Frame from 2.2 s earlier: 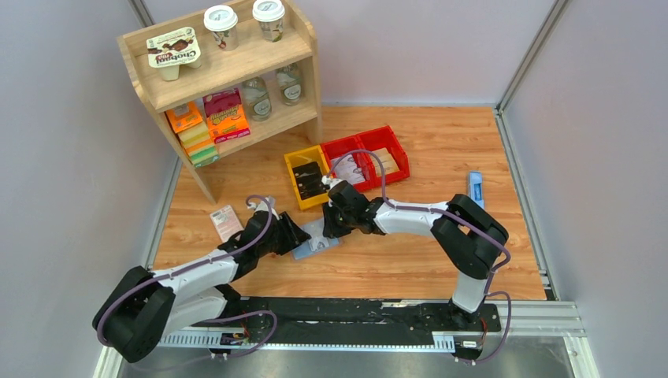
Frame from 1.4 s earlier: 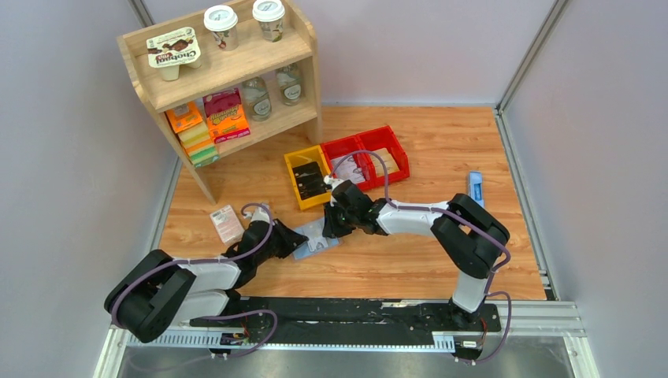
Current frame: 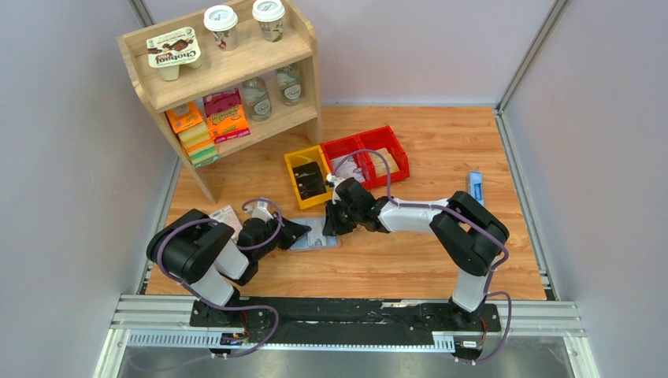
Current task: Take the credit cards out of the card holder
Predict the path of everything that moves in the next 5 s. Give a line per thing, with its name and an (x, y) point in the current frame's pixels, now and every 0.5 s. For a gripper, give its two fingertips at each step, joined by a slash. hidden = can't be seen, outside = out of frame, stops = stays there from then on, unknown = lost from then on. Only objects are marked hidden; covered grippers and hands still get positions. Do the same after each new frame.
blue card holder: (314, 233) (306, 238) (305, 243) (305, 243) (305, 243) (305, 243) (305, 243) (305, 243) (305, 243) (305, 243) (312, 239)
white credit card: (317, 233) (309, 236) (305, 242) (305, 243) (305, 243) (305, 243) (305, 243) (305, 243) (305, 243) (305, 243) (312, 239)
robot's left gripper: (310, 227)/(310, 227) (299, 232)/(299, 232) (294, 243)/(294, 243) (295, 243)/(295, 243) (296, 243)/(296, 243) (296, 243)/(296, 243) (295, 241)/(296, 240) (293, 242)/(296, 239) (288, 244)/(293, 239) (294, 239)/(294, 239) (298, 240)/(298, 240)
robot's right gripper: (324, 234)/(326, 233) (321, 231)/(323, 231) (322, 231)/(324, 230) (322, 233)/(326, 231) (308, 235)/(313, 233) (309, 236)/(311, 235) (312, 233)/(312, 233) (312, 232)/(312, 232) (312, 232)/(312, 232) (312, 232)/(312, 232) (322, 227)/(322, 227)

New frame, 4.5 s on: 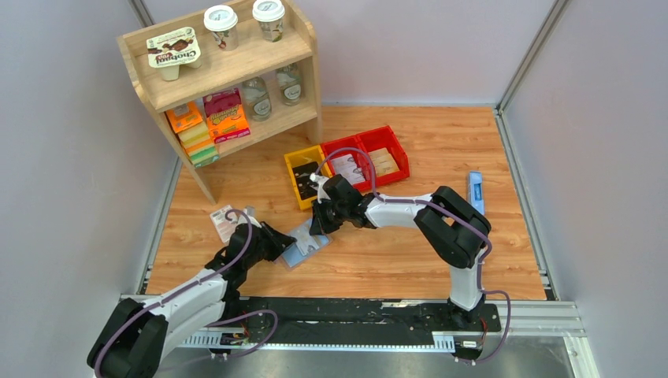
blue card holder: (305, 243) (313, 238) (334, 227) (337, 227) stops
white credit card: (305, 243) (313, 238) (335, 226) (338, 226) (339, 226) (339, 226) (338, 226) (332, 229) (320, 226) (316, 200) (325, 168)
robot's left gripper: (294, 239)/(294, 239) (299, 240)/(299, 240) (307, 239)/(307, 239) (311, 223)/(315, 219) (321, 228)/(326, 224) (327, 221)/(331, 218) (327, 220)/(327, 220) (320, 225)/(320, 225) (308, 219)/(308, 219) (303, 202)/(303, 202) (312, 164)/(312, 164)
robot's right gripper: (312, 232)/(312, 232) (324, 226)/(324, 226) (346, 215)/(346, 215) (349, 216)/(349, 216) (349, 216)/(349, 216) (349, 217)/(349, 217) (349, 217)/(349, 217) (349, 216)/(349, 216) (352, 218)/(352, 218) (349, 194)/(366, 197) (342, 185)/(353, 191)

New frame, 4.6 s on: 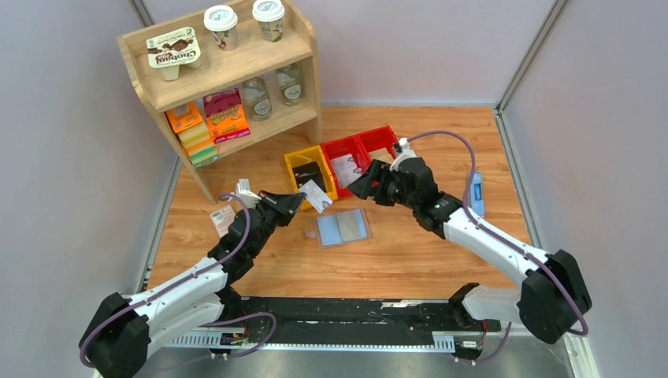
white credit card: (315, 195) (328, 161) (332, 152) (333, 147) (340, 147) (344, 159) (348, 168) stops
robot's left gripper: (304, 192)/(304, 192) (314, 159)/(314, 159) (320, 153)/(320, 153) (318, 152)/(318, 151) (295, 170)/(303, 166) (271, 200)/(288, 202) (260, 214)/(278, 216) (272, 219)/(289, 220) (301, 219)/(316, 221) (320, 228)/(330, 229) (318, 240)/(327, 242)
robot's right gripper: (349, 187)/(366, 192) (339, 181)/(348, 186) (330, 164)/(336, 167) (331, 161)/(331, 161) (343, 156)/(343, 156) (353, 168)/(353, 168) (351, 180)/(354, 180) (360, 168)/(375, 167) (355, 215)/(368, 215) (350, 225)/(360, 224) (350, 228)/(358, 228)

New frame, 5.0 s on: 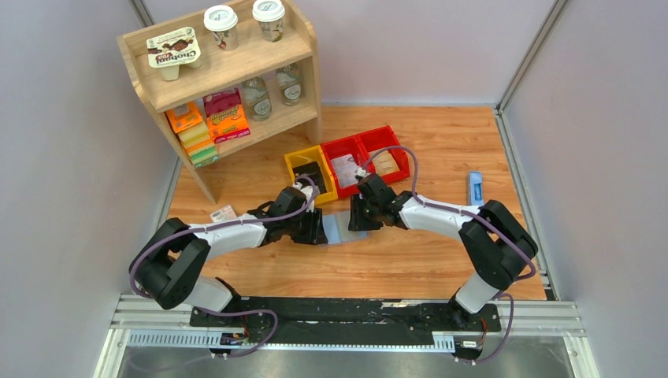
robot's right gripper: (350, 228)/(357, 228) (344, 228)/(353, 228) (346, 225)/(358, 224) (345, 224)/(359, 223) (345, 222)/(360, 221) (342, 226)/(356, 224) (337, 226)/(353, 222) (326, 221)/(339, 217) (333, 222)/(339, 221) (331, 226)/(349, 223) (340, 225)/(352, 223)

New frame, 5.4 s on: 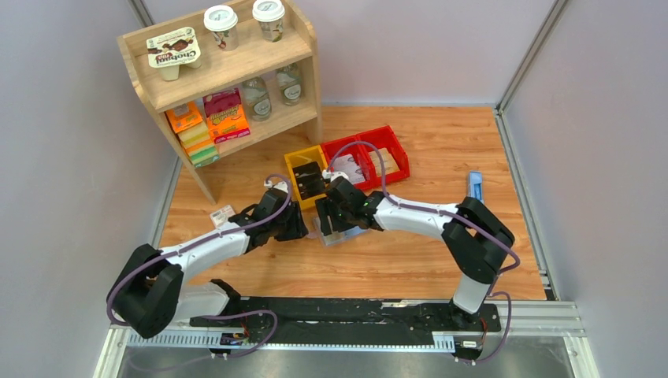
robot's left gripper: (298, 233)/(308, 231) (305, 238)/(305, 238) (304, 240)/(304, 240) (303, 242)/(303, 242) (303, 242)/(303, 242) (303, 242)/(303, 242) (299, 241)/(300, 241) (302, 220)/(313, 218) (322, 218)/(331, 213) (328, 220)/(335, 216) (330, 220)/(330, 220)
robot's right gripper: (323, 229)/(342, 222) (322, 233)/(342, 224) (328, 229)/(345, 222) (334, 221)/(352, 214) (331, 226)/(353, 218) (340, 221)/(366, 213) (350, 218)/(362, 215) (344, 216)/(351, 215) (345, 221)/(351, 220) stops

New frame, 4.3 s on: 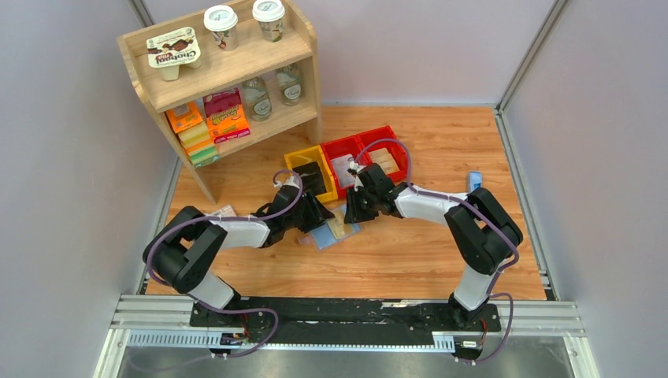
gold credit card: (337, 224) (337, 224) (336, 224) (336, 225) (331, 228) (321, 235) (318, 230) (329, 214) (338, 203) (343, 205) (373, 171)
robot's left gripper: (325, 221)/(334, 215) (330, 220)/(330, 220) (330, 221)/(331, 220) (330, 220)/(330, 220) (323, 224)/(323, 224) (311, 230)/(311, 230) (310, 227)/(310, 227) (321, 214)/(321, 214) (330, 201)/(330, 201) (331, 198)/(332, 200) (266, 181)/(286, 180)
robot's right gripper: (345, 221)/(350, 220) (344, 222)/(349, 221) (344, 221)/(349, 221) (343, 221)/(348, 221) (343, 221)/(348, 220) (340, 220)/(348, 219) (333, 200)/(353, 195) (338, 214)/(348, 207) (339, 214)/(342, 210) (342, 204)/(342, 204) (373, 166)/(373, 166)

